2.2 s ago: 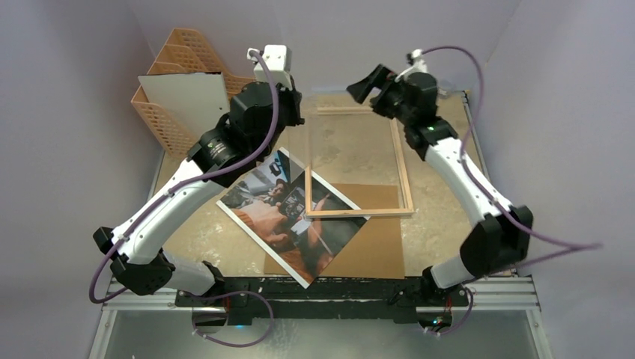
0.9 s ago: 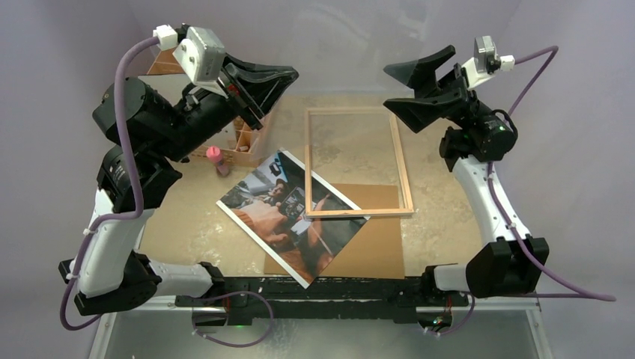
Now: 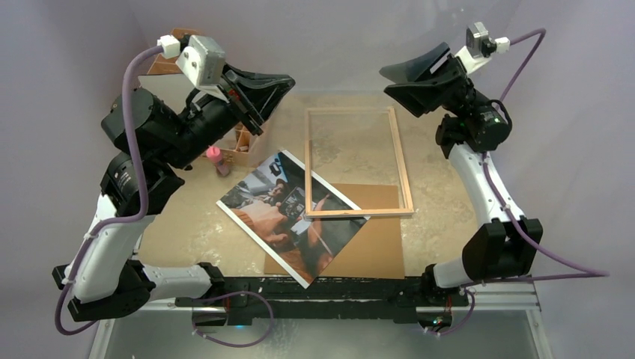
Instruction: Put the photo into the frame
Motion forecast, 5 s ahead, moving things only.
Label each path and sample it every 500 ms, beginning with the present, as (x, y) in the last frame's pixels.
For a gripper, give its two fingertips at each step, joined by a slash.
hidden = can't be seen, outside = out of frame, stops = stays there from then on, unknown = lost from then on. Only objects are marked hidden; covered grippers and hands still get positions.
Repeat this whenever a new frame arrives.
clear plastic sheet: (355, 69) (339, 75) (340, 72) (340, 69) (340, 66) (341, 100) (342, 135) (347, 150) (349, 155) stops
robot's left gripper: (289, 74)/(291, 76) (276, 71)/(278, 73) (285, 74)/(287, 76) (281, 72)/(290, 78) (247, 89)/(283, 91) (257, 130)/(290, 127) (261, 147)/(290, 142) (273, 159)/(298, 152) (283, 163)/(303, 156) (290, 161)/(306, 156) (292, 156)/(306, 152)
robot's right gripper: (387, 85)/(382, 69) (386, 74)/(381, 64) (392, 67)/(388, 58) (393, 67)/(393, 67) (373, 84)/(373, 84) (343, 105)/(343, 105) (343, 125)/(343, 125) (361, 143)/(361, 143) (367, 148)/(367, 148) (376, 146)/(376, 146) (378, 145)/(378, 145)

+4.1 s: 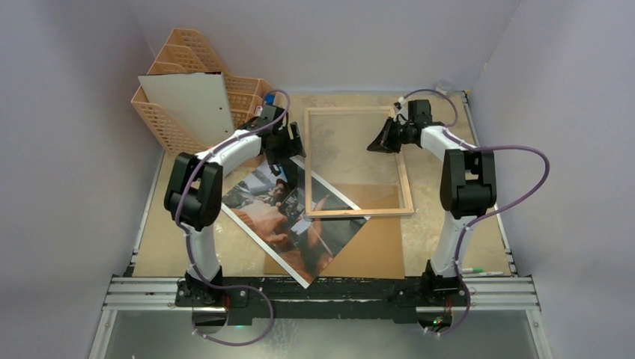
robot's left gripper: (285, 161)/(304, 155) (291, 160)/(306, 155) (293, 155)/(306, 151) (297, 158)/(308, 155) (300, 158)/(308, 155) (301, 157)/(308, 155) (301, 157)/(308, 155) (301, 157)/(308, 155) (301, 157)/(308, 155) (299, 156)/(305, 154) (295, 157)/(304, 155)
robot's right gripper: (369, 148)/(369, 148) (377, 146)/(377, 146) (378, 144)/(378, 144) (378, 147)/(378, 147) (378, 150)/(378, 150) (375, 149)/(375, 149) (373, 152)/(377, 155) (372, 151)/(381, 157) (376, 157)/(376, 157) (373, 157)/(373, 157) (370, 159)/(376, 164)

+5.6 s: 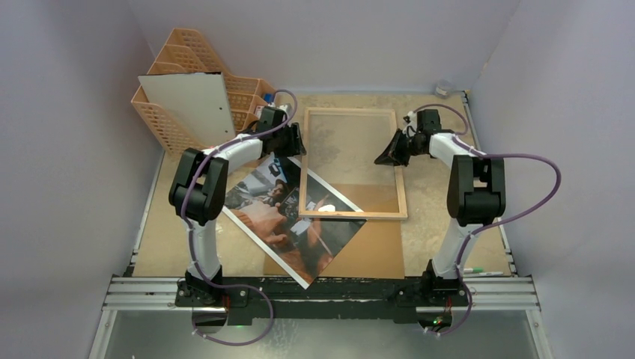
clear plastic sheet: (352, 163) (351, 163) (349, 163) (349, 163) (349, 163) (349, 164) (348, 164) (347, 163) (344, 160) (341, 151) (336, 142)
robot's left gripper: (293, 154)/(305, 152) (293, 150)/(304, 148) (292, 150)/(300, 149) (291, 150)/(299, 149) (290, 153)/(302, 150) (296, 144)/(306, 142) (294, 144)/(302, 142) (295, 144)/(301, 142) (292, 144)/(298, 142) (280, 139)/(286, 137) (269, 136)/(275, 133)
robot's right gripper: (375, 162)/(375, 162) (371, 159)/(371, 159) (368, 157)/(368, 157) (368, 155)/(368, 155) (372, 162)/(376, 167) (373, 168)/(373, 168) (372, 164)/(372, 164) (370, 160)/(370, 160) (366, 155)/(366, 155) (364, 148)/(364, 148) (351, 133)/(351, 133)

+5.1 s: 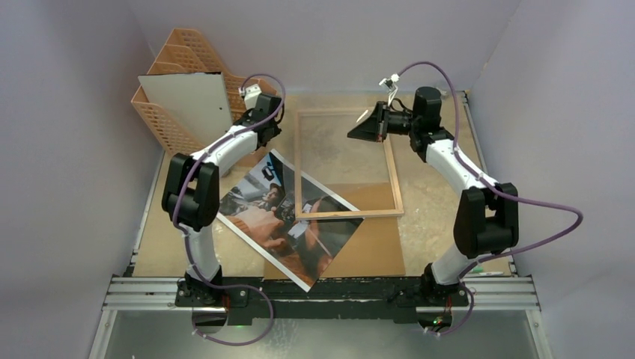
clear plastic sheet: (335, 140) (340, 152) (345, 162) stops
robot's left gripper: (264, 132)/(270, 129) (268, 137)/(279, 132) (280, 148)/(292, 144) (284, 146)/(295, 142) (289, 145)/(299, 142) (293, 149)/(300, 146) stops
robot's right gripper: (349, 134)/(349, 134) (359, 161)/(359, 161) (368, 165)/(368, 165) (369, 167)/(369, 167) (370, 167)/(370, 167) (369, 168)/(369, 168) (368, 169)/(368, 169) (364, 161)/(364, 161) (365, 161)/(365, 161) (361, 157)/(374, 165) (373, 152)/(391, 161)

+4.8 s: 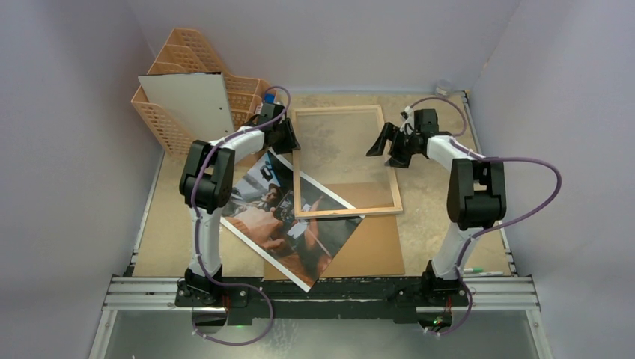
wooden picture frame: (343, 161) (343, 161) (348, 161) (364, 165) (371, 168) stops
printed photo: (289, 218) (289, 218) (289, 218) (290, 219) (290, 219) (290, 219) (290, 219) (291, 220) (295, 221) (299, 223) (303, 224)
clear plastic sheet: (343, 161) (343, 161) (348, 161) (364, 165) (371, 168) stops
robot's left gripper: (291, 150)/(299, 147) (291, 150)/(302, 146) (299, 150)/(309, 145) (314, 155)/(324, 150) (309, 156)/(324, 152) (258, 161)/(279, 154) (239, 170)/(259, 163) (241, 179)/(261, 173) (249, 184)/(265, 179) (255, 187)/(270, 181) (256, 195)/(263, 192)
robot's right gripper: (368, 154)/(384, 163) (382, 156)/(402, 163) (378, 163)/(397, 170) (397, 164)/(415, 175) (415, 157)/(433, 170) (360, 129)/(381, 135) (306, 163)/(322, 157) (297, 189)/(311, 179) stops

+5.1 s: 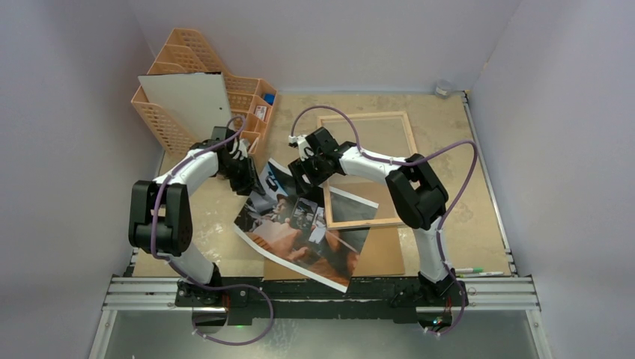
printed photo: (304, 224) (289, 211) (268, 192) (276, 142) (278, 127) (275, 120) (280, 126) (283, 130) (300, 121) (332, 104) (362, 84)
robot's left gripper: (259, 195)/(265, 192) (260, 176)/(261, 175) (240, 150)/(242, 150) (244, 108)/(245, 108) (254, 98)/(256, 98) (257, 101)/(259, 102) (258, 107)/(259, 109) (257, 104)/(258, 105) (254, 97)/(259, 101) (218, 81)/(248, 86) (226, 98)/(253, 96)
robot's right gripper: (298, 193)/(312, 183) (299, 185)/(315, 176) (301, 122)/(324, 116) (307, 108)/(322, 92) (324, 111)/(338, 92) (317, 113)/(331, 96) (315, 111)/(326, 91) (319, 128)/(320, 120) (322, 125)/(322, 125) (348, 106)/(348, 106) (391, 73)/(391, 73)

